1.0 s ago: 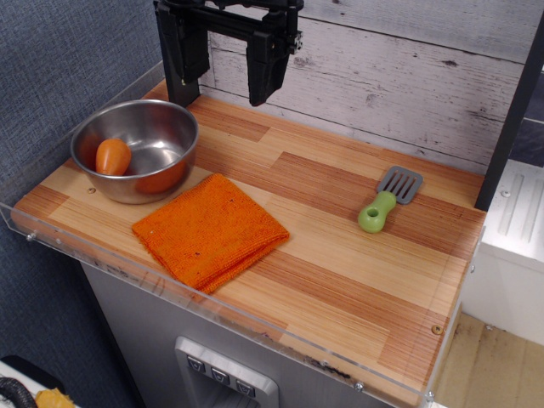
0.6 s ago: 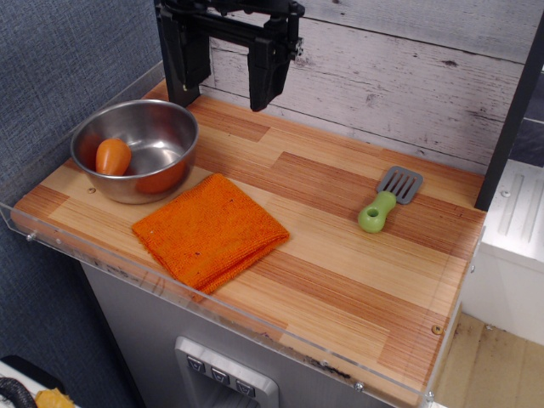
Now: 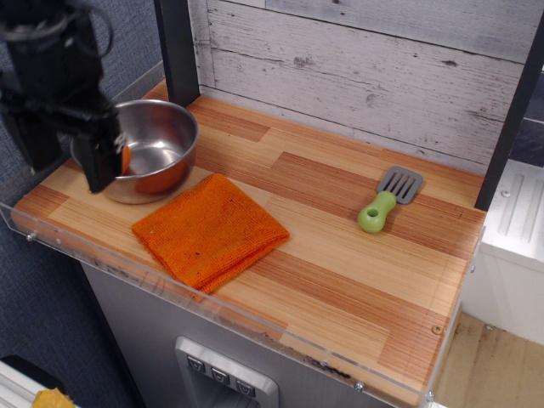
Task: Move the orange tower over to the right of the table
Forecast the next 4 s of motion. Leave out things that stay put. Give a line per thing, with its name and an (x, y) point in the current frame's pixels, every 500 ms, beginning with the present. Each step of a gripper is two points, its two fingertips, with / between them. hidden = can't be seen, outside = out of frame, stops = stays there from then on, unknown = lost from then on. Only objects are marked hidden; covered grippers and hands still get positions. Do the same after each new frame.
orange folded towel: (211, 232) (211, 232) (211, 232) (211, 232) (213, 231) (237, 233) (311, 277) stops
black robot gripper: (40, 170)/(98, 191) (62, 217)/(116, 245) (105, 236)/(156, 265) (128, 238)/(175, 263) (144, 238)/(190, 261) (169, 236)/(216, 261) (240, 265)/(294, 304) (267, 273)/(328, 310) (195, 163)/(266, 190)

